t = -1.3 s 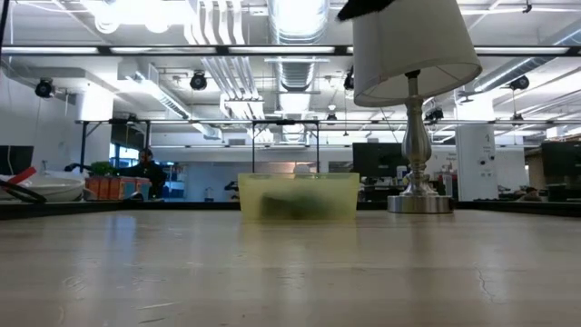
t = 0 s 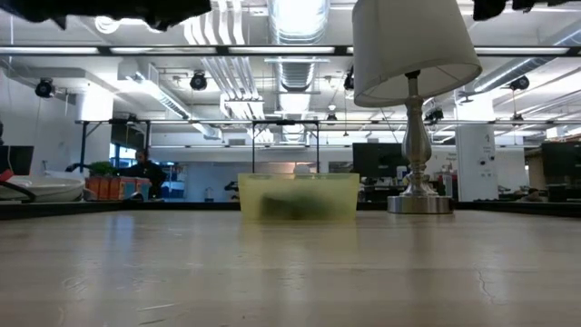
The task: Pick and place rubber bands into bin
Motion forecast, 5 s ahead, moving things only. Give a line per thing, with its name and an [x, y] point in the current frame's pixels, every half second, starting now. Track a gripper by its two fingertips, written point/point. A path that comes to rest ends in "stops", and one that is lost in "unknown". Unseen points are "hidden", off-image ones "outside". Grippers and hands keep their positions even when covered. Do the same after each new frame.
robot's left gripper: [212, 3]/[212, 0] [172, 36]/[171, 34] [156, 52]/[155, 50] [154, 79]/[152, 78] [154, 84]/[150, 83] [155, 92]/[151, 90] stops
robot's right gripper: outside outside/[480, 3] outside/[504, 2] [520, 2]/[509, 7] [516, 11]/[504, 15] [513, 18]/[502, 22] [474, 75]/[468, 76] [465, 91]/[460, 92] stops

